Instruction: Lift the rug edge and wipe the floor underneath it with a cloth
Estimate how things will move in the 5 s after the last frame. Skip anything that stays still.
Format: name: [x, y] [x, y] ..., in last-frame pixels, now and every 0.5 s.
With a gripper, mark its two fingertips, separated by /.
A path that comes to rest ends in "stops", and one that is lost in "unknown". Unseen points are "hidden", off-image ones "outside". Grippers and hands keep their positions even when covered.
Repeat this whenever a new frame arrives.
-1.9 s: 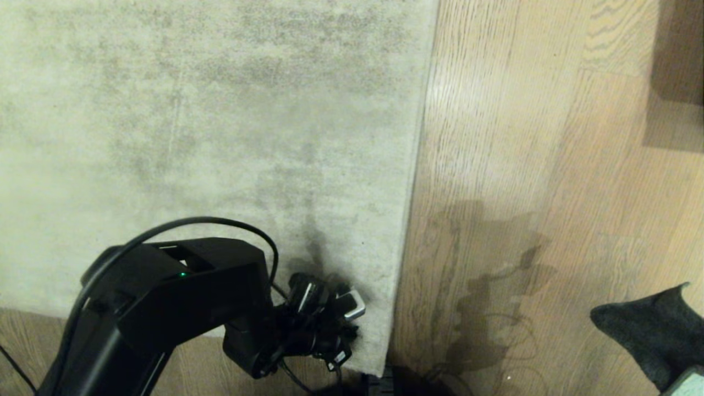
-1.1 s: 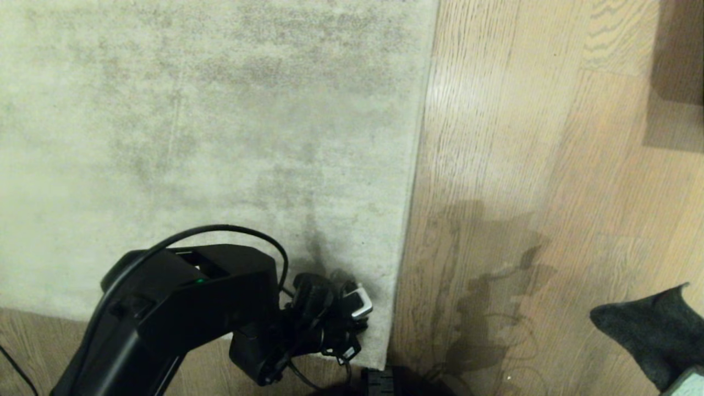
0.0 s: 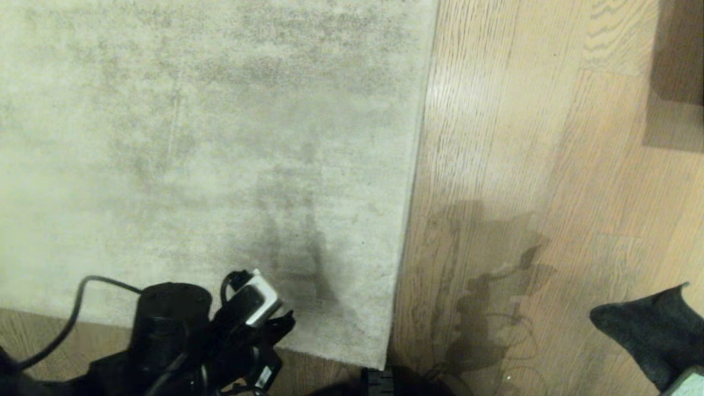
robot's left gripper: [291, 328]/[292, 329] [235, 307]/[237, 308] [204, 291]/[205, 292] [156, 283]/[158, 283] [94, 358]/[96, 358] outside outside stops

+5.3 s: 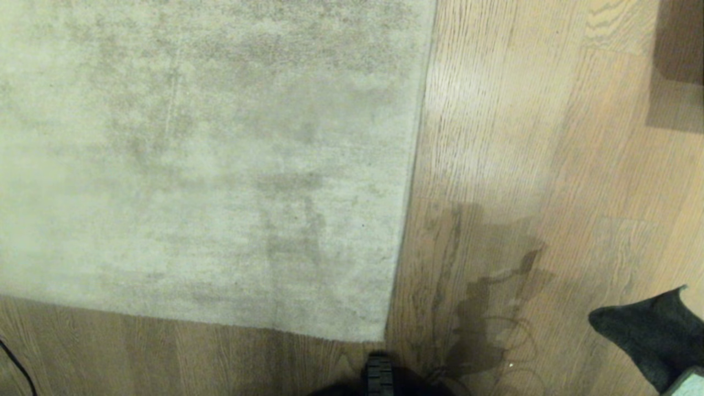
light grey rug: [206, 157] [206, 157] [201, 157] [191, 157] [167, 157] [144, 157] stops
dark and light grey cloth: [672, 356] [672, 356] [668, 356] [664, 356] [669, 357] [673, 358] [672, 358] [671, 358] [670, 359] [667, 357] [655, 313]
robot's right gripper: outside outside outside outside outside outside outside outside outside outside [698, 338]/outside

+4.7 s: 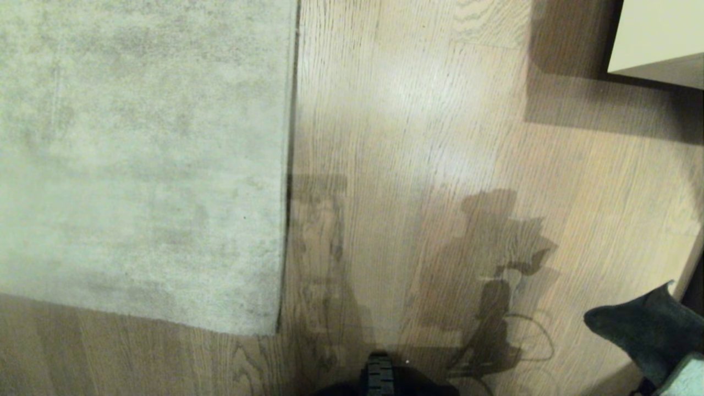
dark and light grey cloth: [665, 350] [649, 298] [630, 263] [620, 240] [613, 226] [611, 225] [615, 224] stops
robot's right gripper: outside [680, 310]/[687, 311] [640, 271]/[647, 272] [626, 239]/[632, 240] [613, 237]/[619, 238] [603, 233]/[642, 243] [613, 238]/[675, 251] [639, 286]/outside [679, 290]/outside [693, 330]/[695, 330] outside

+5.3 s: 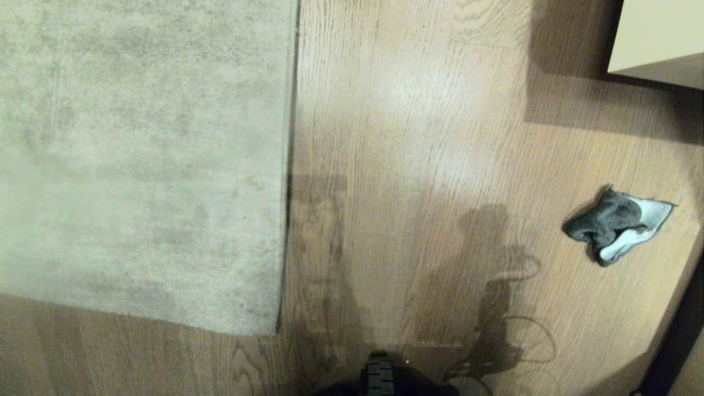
light grey rug: [144, 155] [144, 155] [144, 155] [144, 155] [148, 158] [151, 160] [155, 163] [158, 168] [161, 173] [168, 180] [176, 187]
dark and light grey cloth: [617, 224] [617, 224] [617, 224] [616, 225] [603, 231] [590, 238] [574, 248] [561, 260] [549, 272] [542, 285] [536, 299]

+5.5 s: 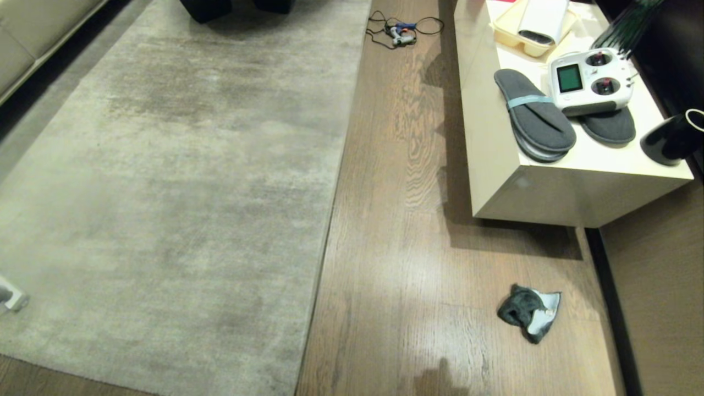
light grey rug: [183, 194] [186, 205] [189, 221] [193, 239] [198, 254] [199, 261] stops
dark and light grey cloth: [530, 311] [525, 326] [522, 342] [521, 358] [519, 372] stops

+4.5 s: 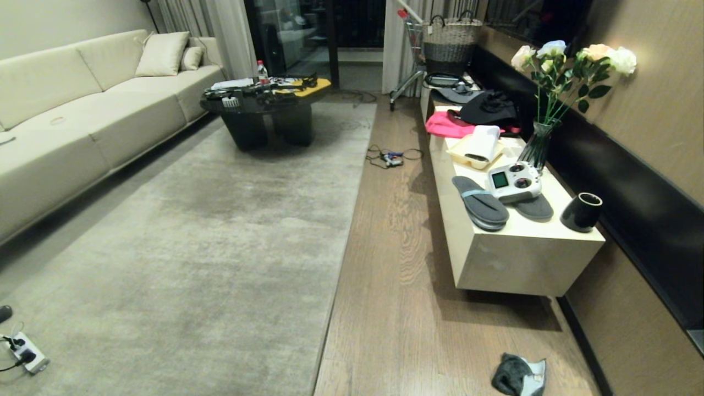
light grey rug: [199, 261] [199, 261] [199, 261] [199, 261] [203, 263] [207, 266] [212, 269] [217, 273] [219, 275] [221, 278] [253, 275]
dark and light grey cloth: [519, 377] [519, 377] [519, 377] [519, 377] [514, 382] [507, 387] [501, 392] [495, 394] [490, 395] [484, 395] hidden

